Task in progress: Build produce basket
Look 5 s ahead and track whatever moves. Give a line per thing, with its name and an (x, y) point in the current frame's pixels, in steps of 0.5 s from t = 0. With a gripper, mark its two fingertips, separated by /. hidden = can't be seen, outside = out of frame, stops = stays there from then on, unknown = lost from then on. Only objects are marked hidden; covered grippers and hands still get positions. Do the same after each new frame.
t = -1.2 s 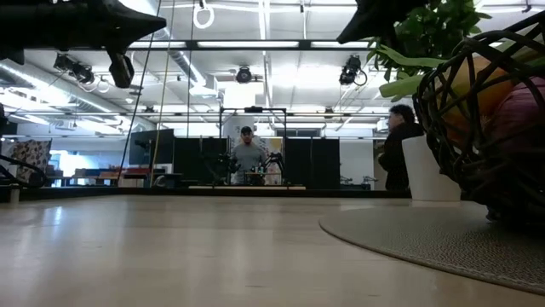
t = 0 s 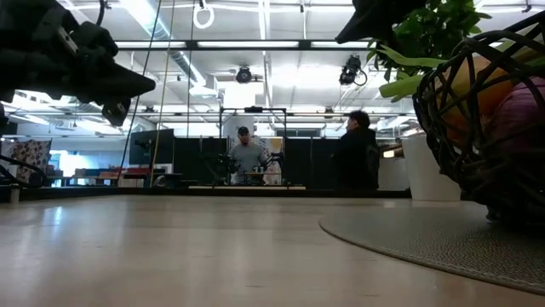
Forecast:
robot's right gripper: (339, 37)/(339, 37) (336, 38)/(336, 38) (328, 42)/(329, 42) (328, 30)/(328, 31) (366, 27)/(366, 28) (391, 19)/(391, 20) (413, 35)/(413, 35) (418, 60)/(418, 60) (422, 70)/(422, 70) (435, 73)/(434, 73) (424, 79)/(424, 80)

